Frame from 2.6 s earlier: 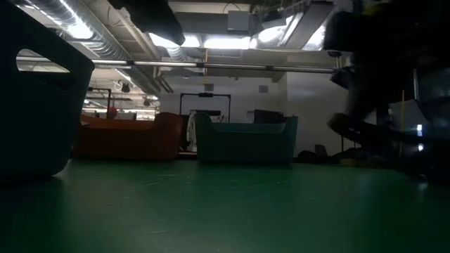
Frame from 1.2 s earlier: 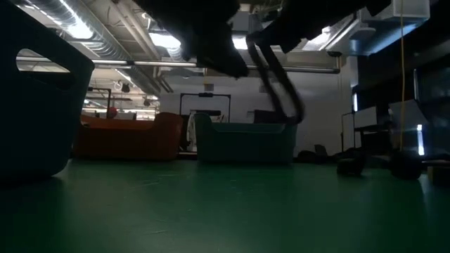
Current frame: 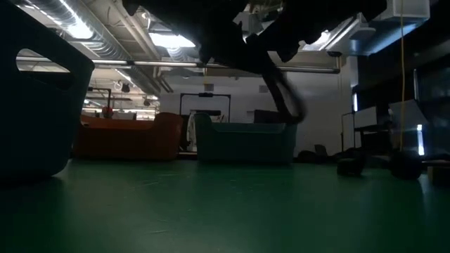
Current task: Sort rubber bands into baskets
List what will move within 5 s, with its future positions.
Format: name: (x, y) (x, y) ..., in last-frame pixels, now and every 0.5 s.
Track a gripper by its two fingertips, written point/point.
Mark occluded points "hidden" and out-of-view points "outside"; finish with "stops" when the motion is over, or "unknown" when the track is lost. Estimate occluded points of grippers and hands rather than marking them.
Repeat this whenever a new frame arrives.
large black rubber band: (279, 84) (264, 88) (250, 90) (228, 79) (189, 71) (159, 84) (145, 92) (143, 107) (142, 118) (138, 125) hidden
robot's left gripper: (261, 70)/(261, 70) (260, 69)/(264, 68) (266, 62)/(266, 62) (240, 50)/(240, 50) (189, 52)/(189, 52) (166, 69)/(166, 69) (151, 79)/(151, 79) (148, 91)/(148, 91) (141, 116)/(141, 116) (139, 119)/(139, 119) (138, 119)/(138, 119)
robot's right gripper: (256, 35)/(254, 38) (260, 33)/(251, 50) (258, 30)/(249, 47) (311, 37)/(298, 55) (319, 79)/(309, 90) (316, 86)/(309, 94) stops

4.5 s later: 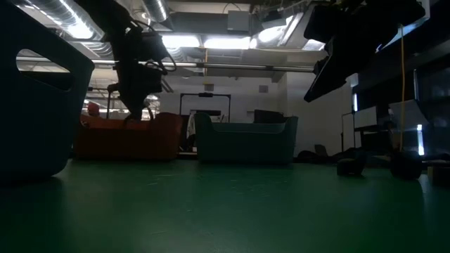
small black rubber band: (350, 167) (350, 167) (350, 167) (350, 167) (350, 167) (350, 167) (349, 167) (331, 152) (301, 129) (293, 122) (291, 118)
robot's left gripper: (139, 119)/(139, 119) (138, 119)/(138, 119) (124, 106)/(128, 107) (139, 84)/(144, 82) (183, 63)/(186, 58) (210, 58)/(212, 50) (238, 84)/(242, 77) (274, 116)/(280, 110) (282, 118)/(288, 113) (281, 116)/(288, 110) (284, 114)/(284, 114)
robot's right gripper: (314, 84)/(307, 93) (314, 84)/(307, 93) (314, 84)/(307, 93) (314, 84)/(307, 93) (317, 90)/(311, 98) (366, 134)/(354, 136) (362, 159)/(353, 158) (337, 147)/(337, 147) (300, 119)/(300, 119) (292, 111)/(292, 111) (293, 111)/(293, 111)

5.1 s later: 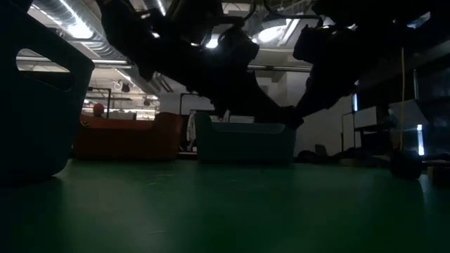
small black rubber band: (290, 117) (227, 104) (165, 91) (146, 108) hidden hidden hidden hidden hidden hidden hidden
thin dark rubber band: (355, 155) (355, 155) (355, 155) (355, 155) (355, 155) (355, 155) (355, 155) (355, 155) (355, 155) (355, 155) (352, 137)
robot's left gripper: (279, 113)/(280, 112) (224, 80)/(224, 80) (160, 88)/(161, 88) (142, 103)/(145, 104) (140, 107)/(147, 107) (162, 96)/(168, 95) (175, 87)/(179, 84) (178, 83)/(182, 81) stops
robot's right gripper: (294, 110)/(294, 111) (347, 127)/(342, 131) (343, 130)/(339, 132) (342, 129)/(338, 131) (342, 129)/(338, 131) (327, 126)/(324, 123) (349, 137)/(352, 132) (365, 145)/(372, 141) (369, 153)/(377, 149) (377, 158)/(377, 158) (350, 121)/(351, 121)

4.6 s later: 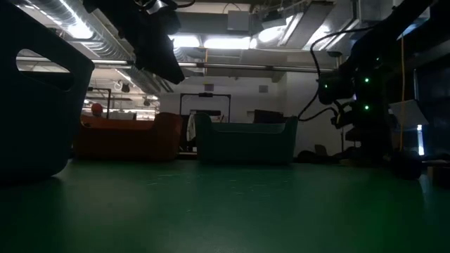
thin dark rubber band: (355, 155) (351, 132) (324, 109) (298, 87) hidden hidden hidden hidden hidden hidden hidden
long wavy black rubber band: (321, 160) (322, 153) (322, 156) (323, 160) (323, 160) (323, 160) (323, 160) (323, 160) (323, 159) (324, 156) (311, 140)
robot's left gripper: (179, 82)/(183, 79) (180, 81)/(184, 78) (181, 80)/(185, 78) (181, 80)/(185, 77) (185, 77)/(189, 73) (186, 75)/(189, 71) (186, 74)/(189, 70) (186, 74)/(189, 70) (186, 74)/(189, 70) (186, 74)/(189, 71) (196, 58)/(198, 53)
robot's right gripper: (375, 156)/(375, 156) (343, 111)/(344, 111) (315, 86)/(316, 86) (287, 56)/(288, 56) (270, 74)/(271, 74) (285, 84)/(292, 85) (316, 90)/(318, 90) (331, 134)/(332, 130) (330, 152)/(332, 149) (333, 161)/(333, 161) (301, 117)/(301, 118)

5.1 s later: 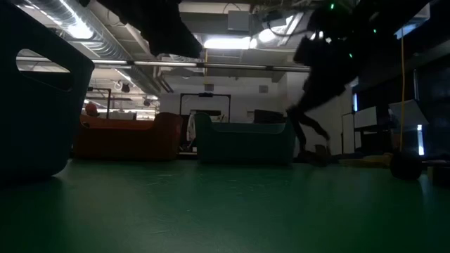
long wavy black rubber band: (307, 134) (287, 97) (282, 80) (280, 75) (278, 77) (275, 79) (281, 80) (252, 78) (195, 71) (163, 91) (137, 115)
robot's left gripper: (199, 56)/(201, 50) (212, 63)/(215, 57) (245, 61)/(248, 54) (280, 59)/(283, 51) (282, 56)/(285, 48) (279, 59)/(283, 49) (281, 56)/(281, 55) (249, 67)/(250, 66) (196, 61)/(197, 61) (167, 85)/(168, 85) (141, 100)/(144, 101)
robot's right gripper: (293, 106)/(293, 107) (270, 54)/(269, 54) (268, 24)/(267, 25) (267, 18)/(266, 20) (260, 32)/(259, 32) (261, 26)/(260, 27) (261, 29)/(260, 31) (306, 24)/(297, 38) (307, 83)/(303, 91) (305, 121)/(304, 124) (302, 141)/(301, 142)

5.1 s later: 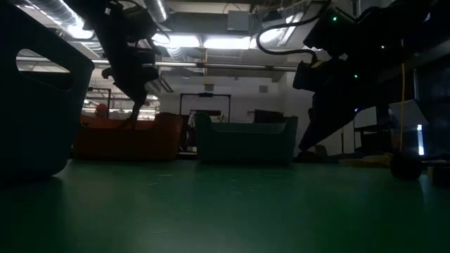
wide black rubber band: (406, 166) (406, 166) (406, 166) (406, 166) (406, 166) (406, 166) (395, 159) (340, 122) (285, 86) (278, 86) (271, 86)
robot's left gripper: (139, 102)/(143, 104) (126, 94)/(132, 95) (173, 81)/(176, 75) (201, 76)/(201, 69) (214, 95)/(214, 89) (215, 99)/(215, 94) (217, 97)/(218, 91) (240, 91)/(241, 84) (272, 74)/(274, 68) (275, 79)/(278, 75) (276, 79)/(276, 78)
robot's right gripper: (303, 141)/(301, 143) (302, 141)/(300, 142) (305, 130)/(302, 133) (381, 137)/(371, 141) (421, 135)/(406, 137) (416, 157)/(404, 155) (398, 149)/(398, 149) (315, 90)/(315, 90) (293, 71)/(293, 71) (282, 56)/(281, 56) (281, 56)/(281, 56)

